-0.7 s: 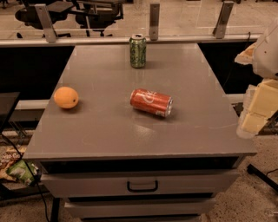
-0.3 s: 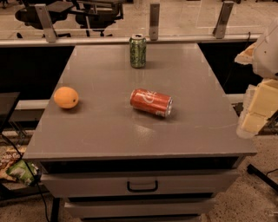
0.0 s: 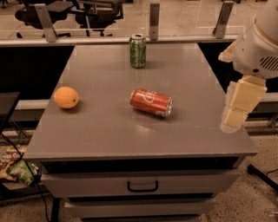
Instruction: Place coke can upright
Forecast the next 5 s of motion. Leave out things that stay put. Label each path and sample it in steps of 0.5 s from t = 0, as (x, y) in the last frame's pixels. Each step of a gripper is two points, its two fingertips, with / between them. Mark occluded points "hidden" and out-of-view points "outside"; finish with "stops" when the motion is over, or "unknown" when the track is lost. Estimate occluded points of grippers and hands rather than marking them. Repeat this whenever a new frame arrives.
red coke can: (151, 103) (151, 103) (151, 103) (151, 103) (151, 103) (151, 103) (152, 103) (153, 99) (157, 87) (158, 79) (159, 78)
robot gripper: (228, 129)/(228, 107) (195, 122)/(196, 100) (171, 121)/(173, 97) (154, 122)/(158, 96) (144, 124)/(149, 95) (139, 125)/(144, 95) (139, 119)/(144, 95) (142, 109)/(146, 90) (146, 95)/(149, 78) (146, 85)/(149, 69) (148, 83)/(151, 67)

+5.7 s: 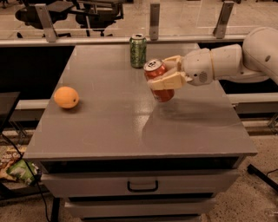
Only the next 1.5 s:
robot gripper: (149, 84)/(153, 68) (151, 85)/(155, 70) (152, 87)/(156, 72) (153, 88)/(157, 73)

